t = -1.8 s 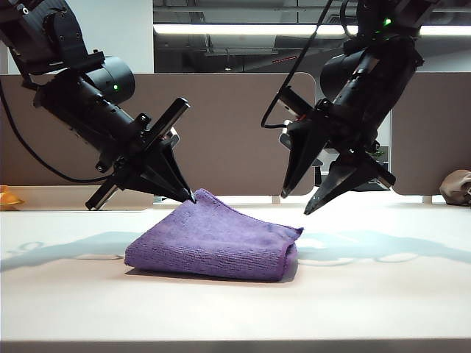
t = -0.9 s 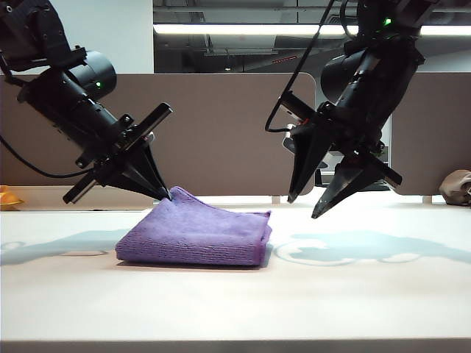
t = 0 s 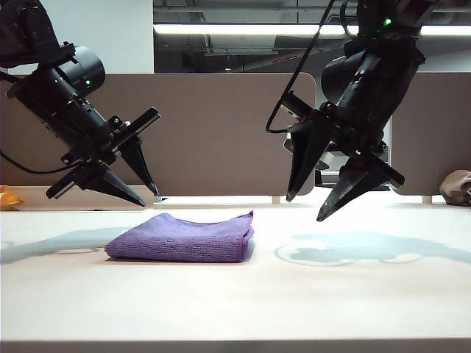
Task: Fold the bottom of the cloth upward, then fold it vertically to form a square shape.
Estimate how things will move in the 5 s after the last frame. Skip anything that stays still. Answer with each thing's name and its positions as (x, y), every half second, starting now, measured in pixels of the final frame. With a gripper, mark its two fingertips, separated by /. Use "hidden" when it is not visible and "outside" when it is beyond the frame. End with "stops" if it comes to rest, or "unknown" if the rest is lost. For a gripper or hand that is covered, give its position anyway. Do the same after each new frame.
robot's left gripper: (149, 207)/(161, 197) (153, 150)/(154, 149) (117, 16)/(118, 15) outside outside outside outside outside outside outside outside
robot's right gripper: (281, 198)/(312, 220) (294, 200)/(296, 201) (295, 63)/(296, 64) outside outside outside outside outside (440, 47)/(441, 48) (459, 187)/(461, 188) outside

